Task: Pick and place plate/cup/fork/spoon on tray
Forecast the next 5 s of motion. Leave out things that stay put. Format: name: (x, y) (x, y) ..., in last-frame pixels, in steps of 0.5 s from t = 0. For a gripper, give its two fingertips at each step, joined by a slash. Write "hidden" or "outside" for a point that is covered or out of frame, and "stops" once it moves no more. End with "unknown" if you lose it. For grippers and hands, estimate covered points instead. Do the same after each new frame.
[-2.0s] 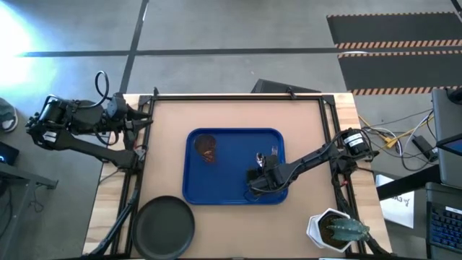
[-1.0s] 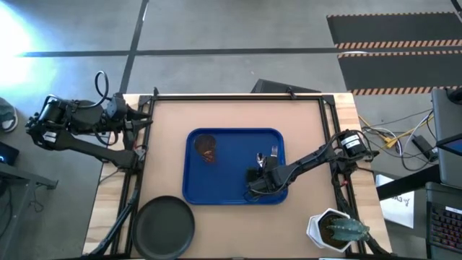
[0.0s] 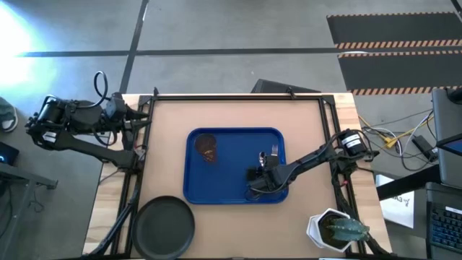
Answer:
amber plastic cup: (206, 148) (206, 148) (206, 148) (206, 148) (206, 148) (206, 148) (206, 148) (201, 142) (199, 136) stops
left gripper: (152, 121)/(150, 116) (154, 123)/(153, 117) (168, 130)/(167, 123) (189, 139)/(189, 130) (202, 142)/(202, 131) (205, 144)/(209, 135) (208, 145)/(213, 139) (205, 140)/(209, 135) stops
right gripper: (260, 170)/(266, 169) (255, 166)/(261, 163) (245, 156)/(248, 152) (251, 141)/(253, 136) (258, 134)/(260, 127) (263, 130)/(266, 123) stops

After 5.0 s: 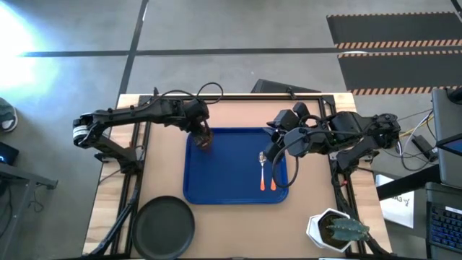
dark round plate: (163, 227) (163, 227) (163, 227) (163, 227) (163, 227) (163, 227) (163, 228) (167, 230) (209, 214) (232, 182) (236, 173)
left gripper: (206, 138)/(211, 133) (192, 133)/(197, 124) (166, 137)/(172, 130) (154, 167)/(163, 160) (159, 196)/(171, 193) (160, 204)/(168, 200) (164, 204)/(167, 201) (164, 207)/(167, 204) (187, 198)/(189, 195) (207, 173)/(208, 170) (213, 166)/(214, 163)

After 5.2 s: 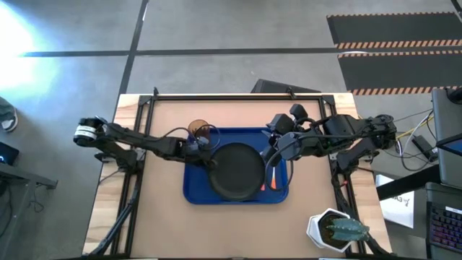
left gripper: (214, 165)/(215, 162) (212, 165)/(213, 162) (211, 165)/(212, 162) (210, 165)/(212, 162) (210, 167)/(214, 162) (216, 160)/(222, 155) (214, 156)/(219, 150) (211, 155)/(215, 149) (209, 154)/(212, 147) stops
right gripper: (261, 131)/(265, 125) (261, 131)/(265, 125) (261, 131)/(265, 125) (261, 131)/(265, 125) (261, 131)/(265, 125) (268, 144)/(270, 139) (263, 168)/(264, 164) (259, 176)/(260, 173) stops

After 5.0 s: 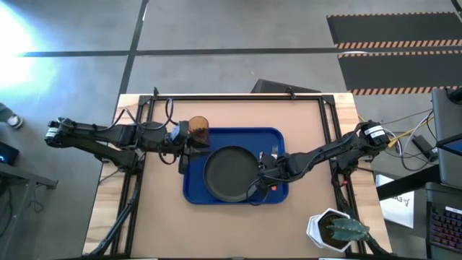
left gripper: (208, 153)/(211, 147) (208, 153)/(211, 147) (208, 154)/(211, 147) (209, 154)/(211, 147) (209, 154)/(211, 147) (209, 154)/(211, 147) (209, 154)/(211, 147) (203, 152)/(205, 145) (176, 145)/(176, 137) (150, 153)/(153, 144) (140, 171)/(146, 162)
right gripper: (257, 175)/(258, 172) (254, 175)/(255, 172) (252, 176)/(252, 173) (253, 176)/(254, 173) (253, 176)/(253, 173) (252, 176)/(253, 173) (252, 176)/(253, 173) (249, 173)/(250, 170) (249, 158)/(249, 155) (278, 163)/(278, 160) (311, 187)/(309, 184)

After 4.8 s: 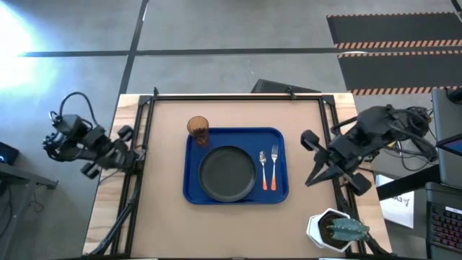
left gripper: (137, 169)/(143, 159) (144, 175)/(150, 167) (148, 178)/(154, 171) (161, 177)/(165, 171) (169, 175)/(172, 169) (174, 163)/(177, 156) (177, 155)/(179, 148) stops
right gripper: (308, 186)/(305, 183) (316, 187)/(314, 184) (324, 183)/(322, 181) (325, 181)/(323, 179) (320, 181)/(319, 179) (306, 169)/(306, 167) (301, 151)/(301, 149) (296, 146)/(296, 144) (293, 149)/(293, 147) stops

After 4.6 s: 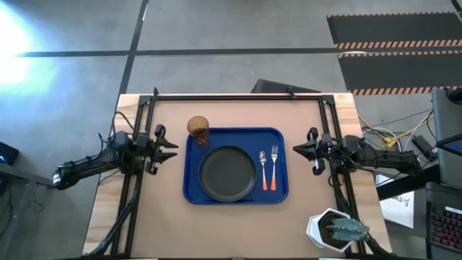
left gripper: (178, 154)/(179, 147) (180, 153)/(182, 146) (183, 152)/(184, 146) (184, 150)/(184, 144) (184, 148)/(184, 142) stops

